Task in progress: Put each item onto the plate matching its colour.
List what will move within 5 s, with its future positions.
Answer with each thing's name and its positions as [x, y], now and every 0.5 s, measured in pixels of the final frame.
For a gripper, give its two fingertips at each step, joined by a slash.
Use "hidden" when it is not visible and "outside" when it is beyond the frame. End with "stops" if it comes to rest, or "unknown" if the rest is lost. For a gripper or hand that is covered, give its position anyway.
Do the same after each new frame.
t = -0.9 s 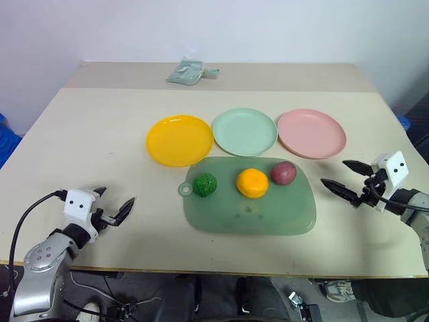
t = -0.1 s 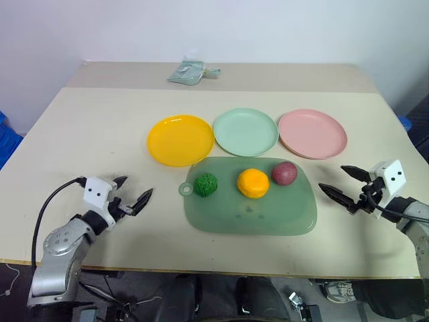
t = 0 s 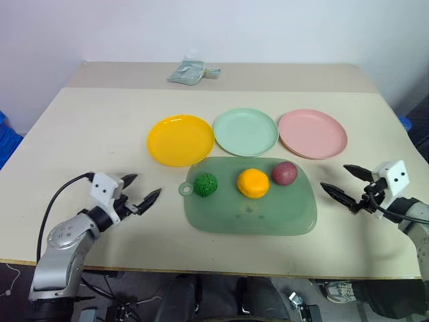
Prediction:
green bumpy vegetable: [205, 184] [205, 184] [205, 182] [228, 114] [243, 135] [240, 136] stops
orange fruit: [253, 183] [253, 183] [253, 183] [258, 184] [258, 184] [256, 184] [255, 184] [233, 165] [180, 132] stops
left gripper: [137, 174]/[162, 188] [177, 172]/[193, 195] [199, 174]/[210, 191] [223, 111]/[236, 121] [237, 127]/[253, 135] [245, 145]/[257, 160] [253, 163]/[261, 185] [230, 154]/[243, 171] [173, 123]/[191, 127] [168, 121]/[191, 126] [196, 158]/[212, 180]
right gripper: [343, 165]/[320, 182] [296, 170]/[277, 197] [264, 172]/[247, 203] [325, 156]/[300, 180] [340, 168]/[313, 190] [335, 169]/[309, 191] [330, 171]/[305, 192] [323, 171]/[300, 193] [316, 166]/[294, 190] [312, 165]/[290, 189] [302, 162]/[280, 181]

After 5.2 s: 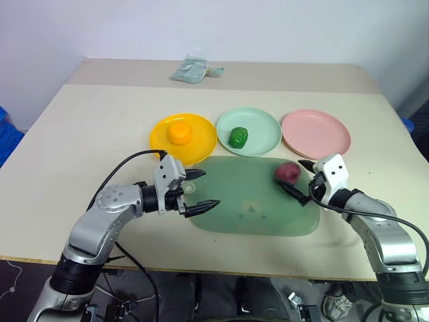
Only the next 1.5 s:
reddish-purple round fruit: [288, 174] [295, 161] [303, 146] [308, 138]
left gripper: [206, 172]/[221, 201] [190, 163]/[208, 187] [168, 149]/[190, 169] [140, 148]/[166, 162]
right gripper: [298, 161]/[276, 178] [312, 153]/[290, 168] [332, 144]/[305, 158] [341, 148]/[314, 164]

